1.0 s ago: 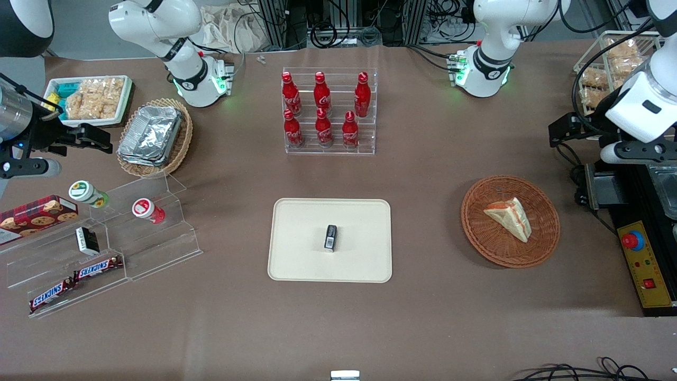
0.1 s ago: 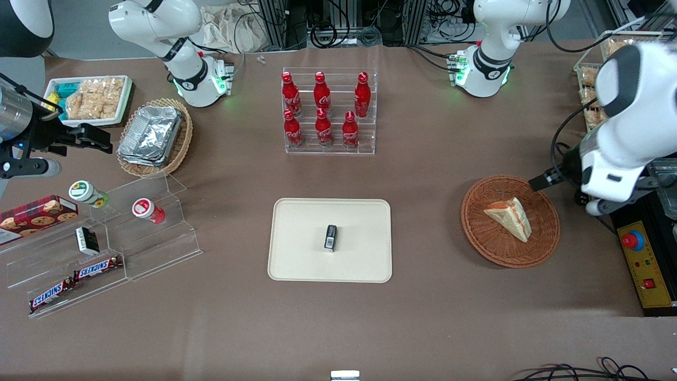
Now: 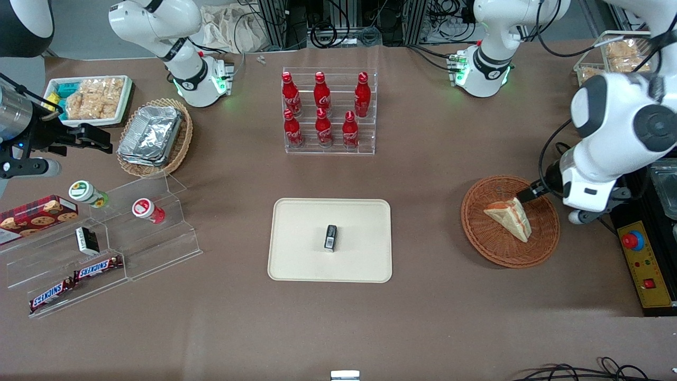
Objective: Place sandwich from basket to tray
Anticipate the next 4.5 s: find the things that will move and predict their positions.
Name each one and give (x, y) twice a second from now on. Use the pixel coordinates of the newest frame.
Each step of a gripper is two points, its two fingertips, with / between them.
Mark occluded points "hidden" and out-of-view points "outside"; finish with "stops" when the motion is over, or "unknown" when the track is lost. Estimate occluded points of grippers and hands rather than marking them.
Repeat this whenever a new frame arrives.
wrapped triangular sandwich: (510, 218) (510, 218) (510, 218) (524, 212) (471, 215) (410, 219) (380, 231) (373, 239) stops
gripper: (524, 201)/(552, 184) (506, 219)/(527, 201) (505, 223)/(518, 211) (519, 215)/(527, 209) (470, 193)/(477, 192) (402, 207)/(409, 207) (378, 223)/(384, 224) (371, 234)/(382, 236) (373, 231)/(403, 232) (435, 207)/(471, 204)

